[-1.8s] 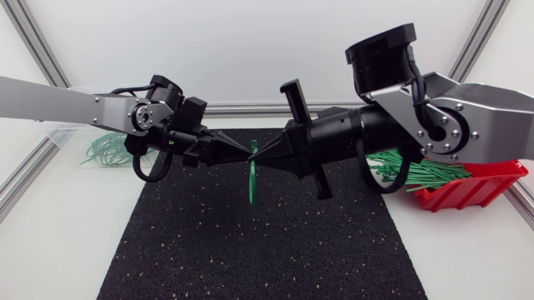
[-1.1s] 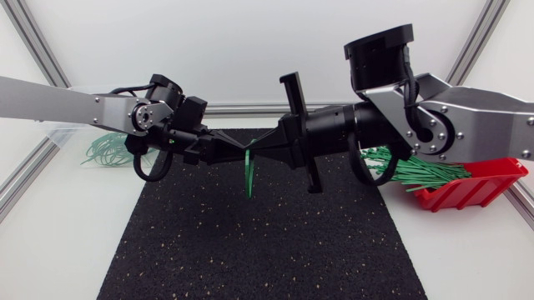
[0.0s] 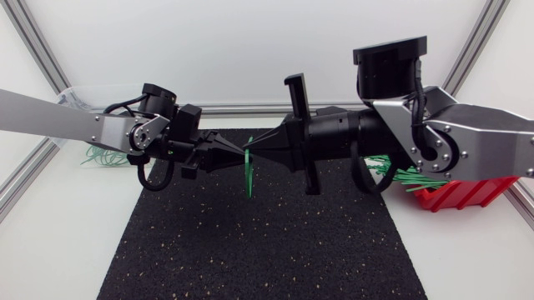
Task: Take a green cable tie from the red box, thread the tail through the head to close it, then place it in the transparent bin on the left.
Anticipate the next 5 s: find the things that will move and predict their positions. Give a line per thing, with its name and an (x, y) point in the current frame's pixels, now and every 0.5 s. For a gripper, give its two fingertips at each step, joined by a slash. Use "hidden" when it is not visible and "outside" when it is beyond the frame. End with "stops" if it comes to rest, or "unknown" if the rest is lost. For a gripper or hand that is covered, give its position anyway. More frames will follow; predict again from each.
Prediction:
green cable tie: (249, 167) (254, 167) (255, 160) (255, 158) (255, 152) (257, 137) (257, 130) (258, 130) (258, 130) stops
robot's left gripper: (253, 162)/(253, 162) (262, 159)/(262, 159) (262, 151)/(262, 151) (259, 145)/(259, 145) (262, 141)/(262, 141) (258, 114)/(258, 114) (263, 115)/(263, 115) (262, 114)/(262, 114) (263, 115)/(263, 115) (262, 115)/(262, 115) (260, 118)/(260, 118)
robot's right gripper: (241, 147)/(241, 147) (240, 150)/(240, 150) (243, 140)/(243, 140) (246, 142)/(246, 142) (245, 133)/(245, 133) (245, 105)/(245, 105) (241, 103)/(241, 103) (243, 100)/(243, 100) stops

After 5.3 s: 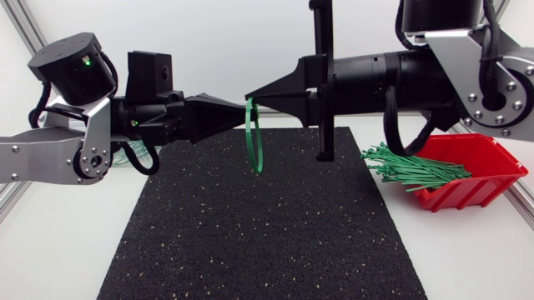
green cable tie: (254, 135) (255, 133) (254, 128) (254, 125) (256, 127) (259, 129) (260, 127) (260, 123) (255, 113) (252, 112) (243, 109)
robot's left gripper: (259, 116)/(259, 116) (259, 119)/(259, 119) (248, 107)/(248, 107) (259, 113)/(259, 113) (260, 114)/(260, 114) (262, 115)/(262, 115) (262, 115)/(262, 115) (262, 115)/(262, 115) (256, 113)/(256, 113) stops
robot's right gripper: (245, 97)/(245, 97) (244, 87)/(246, 100) (247, 87)/(250, 102) (251, 93)/(254, 106) (256, 81)/(257, 95) (254, 81)/(256, 93) (250, 84)/(251, 93) (250, 98)/(250, 98) (247, 109)/(247, 109) (246, 115)/(246, 115) (251, 103)/(253, 109)

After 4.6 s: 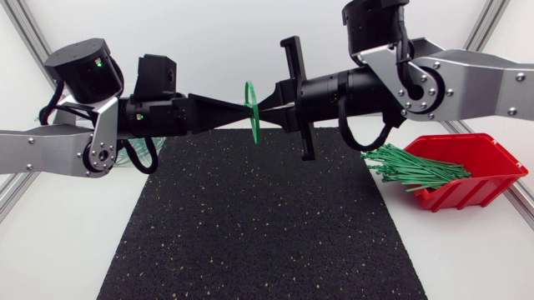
green cable tie: (252, 112) (241, 109) (230, 106) (219, 103) (154, 77) (134, 104) (119, 130) (122, 134) stops
robot's left gripper: (255, 112)/(255, 112) (256, 107)/(256, 107) (245, 99)/(245, 98) (211, 96)/(211, 96) (139, 66)/(139, 66) (92, 51)/(92, 51) (72, 63)/(102, 72) (38, 36)/(82, 49) (40, 55)/(88, 72) (51, 91)/(100, 109) (52, 127)/(103, 142)
robot's right gripper: (246, 115)/(246, 115) (255, 108)/(258, 119) (284, 104)/(298, 124) (305, 106)/(327, 118) (333, 85)/(360, 92) (382, 57)/(413, 62) (440, 48)/(477, 54) (480, 56)/(518, 64) (482, 91)/(519, 98) (450, 145)/(485, 148) (424, 181)/(456, 181)

